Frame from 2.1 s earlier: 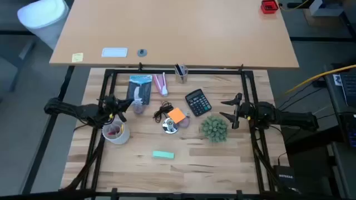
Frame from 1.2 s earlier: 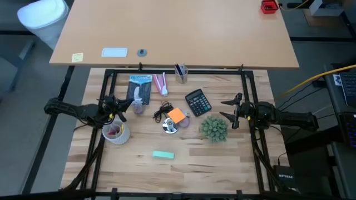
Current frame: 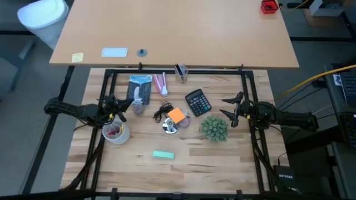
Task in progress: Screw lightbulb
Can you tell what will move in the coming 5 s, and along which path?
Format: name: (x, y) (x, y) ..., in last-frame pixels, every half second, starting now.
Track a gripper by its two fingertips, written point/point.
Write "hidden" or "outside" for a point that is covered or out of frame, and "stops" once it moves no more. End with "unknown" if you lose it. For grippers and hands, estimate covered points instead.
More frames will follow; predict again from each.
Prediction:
robot's right gripper: (220, 110)/(222, 100) (233, 100)/(234, 91) (236, 94)/(238, 86) (214, 92)/(218, 81) (187, 107)/(188, 97) (183, 129)/(180, 120) (179, 125)/(177, 116) (178, 123)/(177, 115) (176, 109)/(177, 109) (175, 100)/(175, 100) (185, 108)/(185, 107)

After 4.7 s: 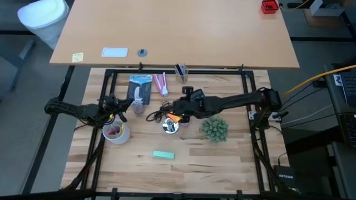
white light bulb: hidden (181, 113) (181, 112) (181, 112) (181, 112) hidden hidden hidden hidden hidden (177, 104)
robot's right gripper: (178, 100)/(178, 100) (188, 110)/(188, 110) (188, 111)/(188, 111) (186, 114)/(189, 109) (185, 115)/(189, 108) (184, 115)/(188, 108) (183, 116)/(187, 110) (184, 114)/(186, 111) (181, 112)/(183, 108) (176, 111)/(177, 106) (180, 110)/(181, 104)

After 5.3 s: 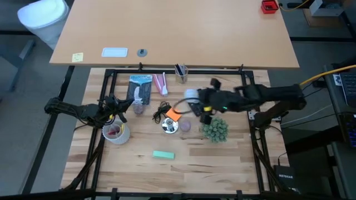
white light bulb: (192, 97) (182, 112) (172, 112) (169, 114) (169, 117) stops
robot's left gripper: (133, 100)/(133, 100) (134, 102)/(134, 102) (136, 104)/(136, 104) (144, 107)/(144, 107) (161, 110)/(161, 110) (167, 111)/(167, 111) (165, 111)/(165, 111) (162, 112)/(162, 112) (163, 113)/(163, 113) (161, 110)/(161, 110) (163, 113)/(163, 113)
robot's right gripper: (194, 103)/(196, 96) (182, 117)/(182, 112) (168, 117)/(168, 112) (167, 121)/(167, 116) (168, 124)/(168, 119) stops

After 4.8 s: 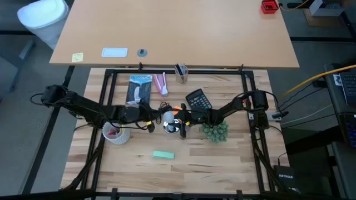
robot's left gripper: (162, 112)/(162, 112) (164, 114)/(164, 114) (167, 115)/(167, 115) (167, 117)/(167, 117) (166, 118)/(166, 118) (167, 116)/(167, 116) (168, 112)/(168, 112) (170, 115)/(170, 115) stops

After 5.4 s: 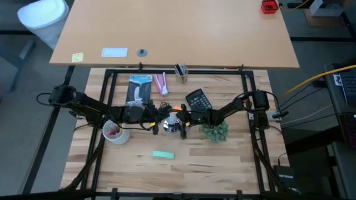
robot's right gripper: (168, 125)/(169, 118) (172, 125)/(172, 118) (177, 126)/(177, 119) (178, 121)/(178, 115) (178, 118)/(178, 118) (177, 113)/(178, 112) (175, 111)/(175, 111) (174, 112)/(174, 112) (174, 115)/(174, 115) stops

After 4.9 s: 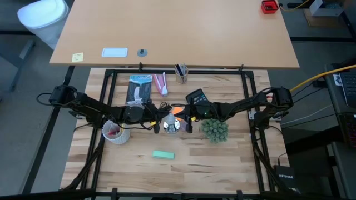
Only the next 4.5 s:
robot's left gripper: (169, 113)/(169, 113) (169, 113)/(169, 113) (169, 113)/(169, 113) (169, 113)/(169, 113) (169, 113)/(169, 113) (169, 113)/(169, 113) (169, 113)/(169, 113) (168, 111)/(168, 111) (166, 121)/(166, 121) (165, 121)/(165, 121)

